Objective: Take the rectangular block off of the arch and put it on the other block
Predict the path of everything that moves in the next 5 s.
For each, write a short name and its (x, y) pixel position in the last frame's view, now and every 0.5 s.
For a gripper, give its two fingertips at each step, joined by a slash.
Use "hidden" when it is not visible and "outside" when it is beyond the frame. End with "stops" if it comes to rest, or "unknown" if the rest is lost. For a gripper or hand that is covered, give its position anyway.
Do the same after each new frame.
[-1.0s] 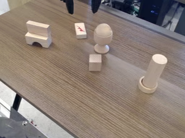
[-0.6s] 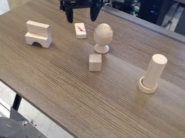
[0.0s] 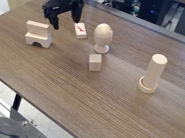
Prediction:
plain rectangular wooden block: (38, 29) (38, 29) (38, 29) (39, 27) (56, 17) (64, 18) (72, 19) (80, 21) (82, 22) stops
black robot gripper: (56, 29)/(77, 23) (45, 32)/(64, 25) (36, 35)/(53, 27) (35, 32)/(46, 26) (51, 20)/(61, 19) (60, 21)/(69, 20) (68, 22)/(77, 22) (76, 23)/(85, 23) (78, 24)/(86, 24) (77, 26)/(87, 25) (74, 29)/(90, 28)

